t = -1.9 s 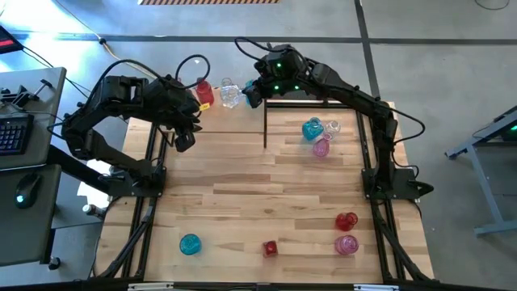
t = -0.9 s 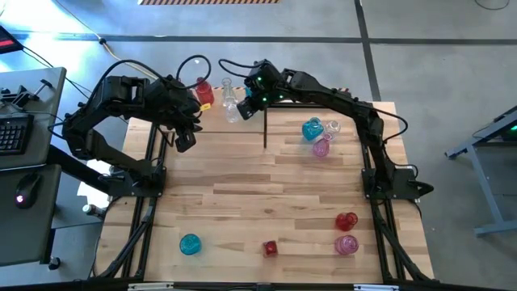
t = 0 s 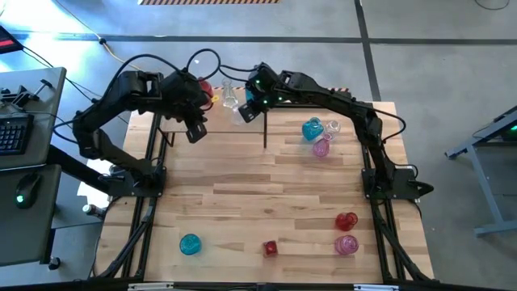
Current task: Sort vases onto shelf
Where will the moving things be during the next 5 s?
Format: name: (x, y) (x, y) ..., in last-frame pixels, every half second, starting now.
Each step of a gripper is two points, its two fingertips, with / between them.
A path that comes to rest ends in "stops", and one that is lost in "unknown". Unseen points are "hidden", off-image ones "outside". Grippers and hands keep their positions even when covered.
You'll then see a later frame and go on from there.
clear glass vase: (237, 116) (235, 116) (236, 116) (237, 117) (243, 118) (248, 119) (248, 119) (247, 119) (244, 118) (240, 118) (237, 118)
robot's right gripper: (245, 110)/(245, 110) (244, 111)/(244, 111) (245, 111)/(245, 111) (245, 111)/(245, 111) (245, 109)/(247, 108) (244, 105)/(246, 104) (254, 113)/(256, 112) (253, 112)/(255, 111) (253, 113)/(255, 112) (248, 114)/(250, 113) (241, 113)/(244, 111)

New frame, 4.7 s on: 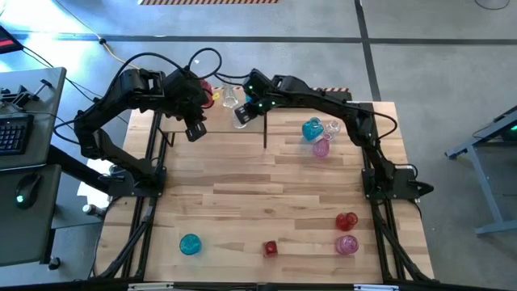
clear glass vase: (239, 118) (236, 118) (233, 117) (230, 116) stops
robot's left gripper: (203, 112)/(205, 118) (203, 112)/(205, 118) (203, 112)/(205, 118) (203, 112)/(205, 118) (203, 113)/(205, 118) (202, 123)/(205, 128) (210, 128)/(213, 133) (223, 133)/(224, 138) (227, 127)/(228, 132) (227, 121)/(229, 126) (227, 121)/(229, 126)
robot's right gripper: (245, 114)/(247, 113) (240, 112)/(242, 111) (234, 114)/(237, 112) (230, 112)/(233, 111) (229, 108)/(231, 107) (233, 109)/(235, 108) (253, 107)/(255, 105) (266, 87)/(268, 86) (273, 82)/(275, 81) stops

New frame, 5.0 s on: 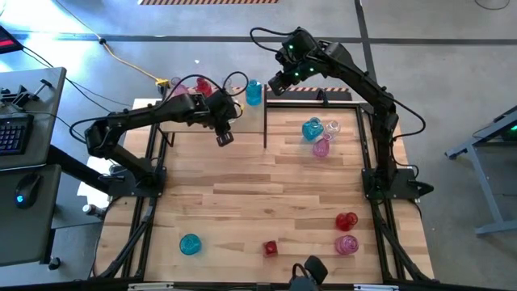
robot's left gripper: (227, 121)/(229, 126) (225, 118)/(227, 123) (217, 120)/(220, 124) (214, 129)/(215, 134) (209, 150)/(210, 155) (206, 162)/(206, 167) (202, 175)/(202, 181) (199, 186)/(199, 192) (194, 195)/(194, 201) (192, 198)/(192, 204) (189, 203)/(189, 209)
robot's right gripper: (274, 83)/(276, 81) (274, 83)/(276, 81) (275, 89)/(277, 88) (276, 109)/(278, 108) (269, 133)/(271, 132) (266, 158)/(268, 157) (266, 178)/(270, 174) (268, 198)/(273, 193) (273, 215)/(278, 209) (274, 218)/(280, 212) (269, 222)/(274, 216)

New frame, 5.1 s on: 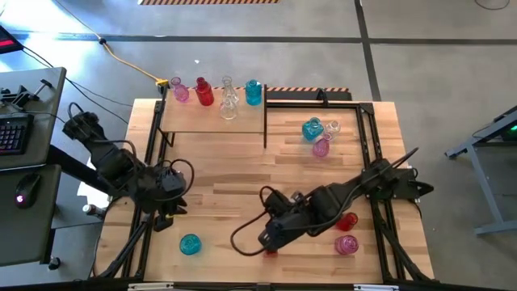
robot's left gripper: (187, 206)/(187, 212) (181, 218)/(181, 225) (181, 231)/(181, 237) (179, 235)/(180, 242) (182, 236)/(182, 242) (184, 236)/(186, 242) (187, 236)/(188, 242) (187, 237)/(188, 243) (186, 239)/(187, 244) (187, 240)/(187, 241) (188, 237)/(189, 238)

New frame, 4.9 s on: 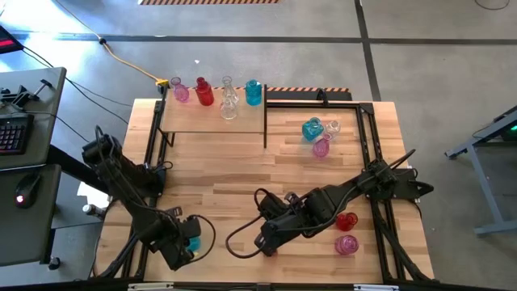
teal glass vase: (191, 242) (196, 237) (205, 226) (218, 208) (227, 192) (229, 179) (228, 166) (227, 156) (227, 152) stops
robot's left gripper: (187, 237)/(188, 238) (193, 233)/(193, 234) (199, 220)/(199, 221) (214, 198)/(214, 199) (224, 188)/(225, 189) (227, 175)/(227, 176) (226, 161)/(226, 162) (224, 151)/(224, 152) (222, 145)/(222, 146) stops
robot's right gripper: (262, 229)/(267, 222) (260, 229)/(267, 218) (259, 225)/(265, 213) (242, 208)/(245, 195) (233, 195)/(237, 182) (232, 186)/(235, 173) (231, 170)/(236, 158) (230, 161)/(236, 150) (230, 159)/(237, 149) (229, 161)/(236, 151) (233, 166)/(240, 155)

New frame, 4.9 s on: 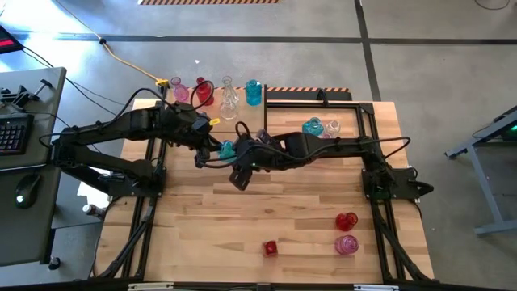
teal glass vase: (227, 150) (228, 150) (229, 151) (230, 152) (231, 152) (233, 151) (233, 152) (233, 153) (233, 154) (235, 151) (247, 134)
robot's left gripper: (222, 146)/(222, 147) (222, 146)/(222, 147) (222, 146)/(222, 147) (223, 145)/(223, 147) (224, 147)/(224, 148) (224, 144)/(224, 145) (225, 144)/(226, 145) (225, 145)/(225, 147) (225, 147)/(225, 150) (219, 142)/(220, 147) (208, 138)/(208, 143)
robot's right gripper: (231, 164)/(238, 154) (234, 171)/(248, 154) (237, 176)/(251, 160) (230, 166)/(245, 149) (233, 157)/(248, 141) (231, 161)/(240, 141) (228, 162)/(234, 142) (228, 160)/(233, 145) (228, 162)/(234, 148) (231, 162)/(237, 148) (242, 144)/(250, 130)

